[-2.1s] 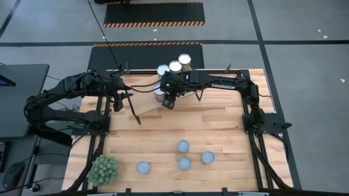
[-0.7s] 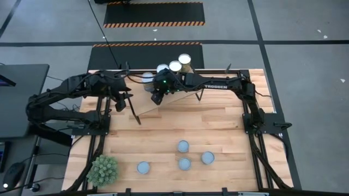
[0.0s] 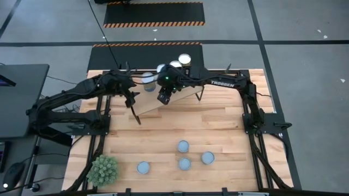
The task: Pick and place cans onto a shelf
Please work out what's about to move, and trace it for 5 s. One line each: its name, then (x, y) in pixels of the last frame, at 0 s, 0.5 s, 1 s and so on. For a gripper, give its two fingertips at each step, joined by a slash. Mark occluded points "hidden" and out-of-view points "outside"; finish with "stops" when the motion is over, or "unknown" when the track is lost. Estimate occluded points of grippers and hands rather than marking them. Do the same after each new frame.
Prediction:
robot's left gripper: (137, 85)/(140, 93) (143, 85)/(147, 92) (146, 82)/(150, 88) (146, 79)/(151, 85) (145, 79)/(149, 85) (139, 83)/(142, 88) (142, 94)/(143, 100) (147, 105)/(147, 110) (149, 112)/(149, 115) (153, 118)/(154, 122) (153, 123)/(153, 127)
robot's right gripper: (160, 93)/(162, 88) (165, 90)/(168, 85) (166, 89)/(169, 84) (167, 89)/(169, 83) (168, 89)/(170, 84) (163, 97)/(165, 91) (159, 117)/(160, 110) (169, 134)/(169, 127) (183, 157)/(182, 149) (187, 156)/(187, 148) (200, 154)/(200, 146)

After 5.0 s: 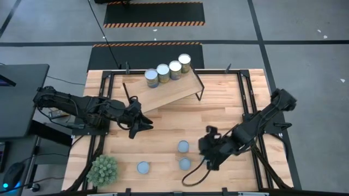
robot's left gripper: (153, 123)/(153, 127) (153, 123)/(153, 127) (153, 123)/(153, 127) (153, 123)/(153, 127) (153, 123)/(153, 127) (152, 120)/(152, 124) (149, 108)/(150, 114) (150, 99)/(151, 104) (150, 90)/(152, 96) stops
robot's right gripper: (200, 154)/(200, 146) (208, 158)/(207, 147) (208, 167)/(206, 151) (209, 166)/(206, 150) (206, 165)/(204, 152) (205, 153)/(202, 142) (192, 123)/(191, 112) (190, 97)/(192, 87) (192, 89)/(193, 79) (192, 91)/(192, 80) (190, 87)/(191, 74)

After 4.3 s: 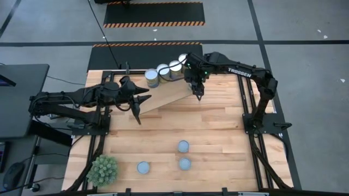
small silver-topped can: (183, 146) (183, 146) (183, 146) (183, 146) (183, 146) (183, 146) (183, 146) (183, 146) (183, 145) (179, 139) (176, 125)
robot's left gripper: (150, 90)/(152, 95) (149, 90)/(152, 95) (150, 91)/(152, 96) (149, 104)/(150, 110) (149, 99)/(150, 105) stops
robot's right gripper: (192, 90)/(193, 81) (191, 90)/(192, 77) (187, 84)/(189, 70) (177, 96)/(178, 82) (176, 120)/(174, 106) (178, 138)/(175, 123) (183, 149)/(177, 136) (185, 155)/(178, 142) (186, 153)/(179, 141) (182, 147)/(178, 138) (176, 130)/(174, 119)

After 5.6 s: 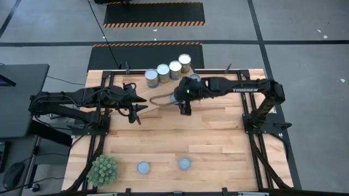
small silver-topped can: (176, 99) (178, 95) (180, 92) stops
robot's left gripper: (147, 101)/(148, 106) (147, 101)/(148, 106) (147, 101)/(148, 106) (147, 101)/(148, 107) (146, 118)/(145, 123) (141, 146)/(139, 153) (142, 166)/(138, 177) (140, 163)/(139, 175) (143, 160)/(142, 176) (145, 161)/(145, 177) (146, 161)/(145, 174)
robot's right gripper: (175, 103)/(176, 93) (178, 95)/(180, 84) (178, 95)/(181, 82) (179, 94)/(182, 80) (179, 101)/(182, 87) (187, 119)/(189, 105) (192, 136)/(195, 120) stops

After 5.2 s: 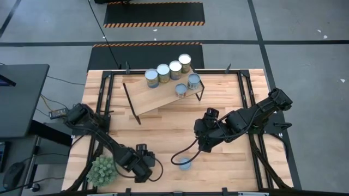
small silver-topped can: (149, 160) hidden hidden hidden (172, 91) stops
robot's left gripper: (148, 159)/(147, 171) (156, 149)/(157, 160) (169, 111)/(172, 122) (169, 93)/(174, 102) (172, 89)/(176, 98) (170, 86)/(175, 96) (170, 85)/(175, 96) (170, 84)/(175, 97) (163, 85)/(166, 99) (162, 92)/(164, 103) (166, 90)/(168, 97)
robot's right gripper: (196, 137)/(200, 122) (206, 129)/(211, 115) (209, 125)/(215, 113) (205, 123)/(211, 111) (204, 122)/(210, 111) stops

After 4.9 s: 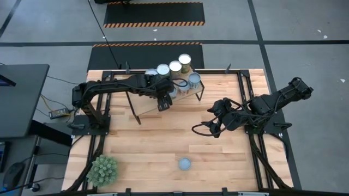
robot's left gripper: (165, 90)/(167, 98) (167, 89)/(169, 96) (164, 98)/(166, 105) (178, 101)/(179, 108) (177, 97)/(179, 104) (178, 98)/(180, 105) (185, 93)/(188, 99) (184, 88)/(187, 95) (194, 104)/(195, 111) (187, 118)/(183, 125) (182, 138)/(179, 145)
robot's right gripper: (202, 123)/(207, 111) (201, 123)/(206, 111) (201, 123)/(207, 111) (197, 123)/(203, 111) (196, 123)/(202, 112) (196, 123)/(203, 112) (195, 122)/(201, 111) (195, 122)/(201, 111) (196, 122)/(202, 111) (197, 126)/(201, 115) (196, 131)/(200, 120)

